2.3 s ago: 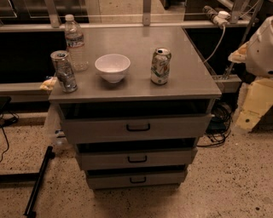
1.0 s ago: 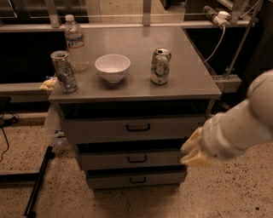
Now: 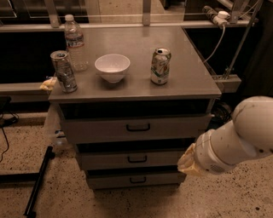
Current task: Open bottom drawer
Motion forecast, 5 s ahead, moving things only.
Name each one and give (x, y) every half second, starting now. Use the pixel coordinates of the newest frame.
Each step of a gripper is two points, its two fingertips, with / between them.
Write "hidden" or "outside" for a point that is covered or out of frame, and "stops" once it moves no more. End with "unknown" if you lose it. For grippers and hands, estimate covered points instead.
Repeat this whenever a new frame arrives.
robot gripper with yellow fingers: (178, 163)/(179, 169) (171, 190)/(171, 196) (164, 202)/(165, 207) (160, 205)/(161, 209) (160, 205)/(160, 209) (154, 194)/(154, 198) (152, 190)/(153, 194) (156, 188)/(156, 192) (159, 186)/(160, 190) (161, 185)/(161, 188) (162, 183)/(162, 187)

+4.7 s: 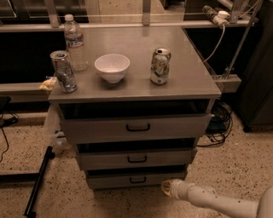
robot gripper with yellow fingers: (162, 184)/(162, 188) (163, 179)/(162, 190) (165, 167)/(162, 200) (165, 166)/(162, 201) (165, 166)/(162, 200) (165, 167)/(161, 199) (165, 167)/(162, 198) (166, 167)/(163, 199) (166, 167)/(163, 201) (167, 168)/(164, 202) (167, 171)/(166, 205)

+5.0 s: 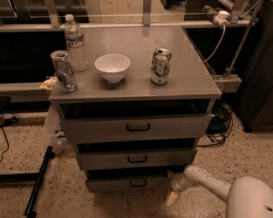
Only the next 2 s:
grey drawer with black handle: (137, 180) (137, 182) (137, 184) (138, 188) (138, 191)
robot gripper with yellow fingers: (167, 171)/(166, 205) (168, 173)/(169, 209) (170, 177)/(171, 214) (172, 182)/(175, 216) (174, 187)/(179, 216)

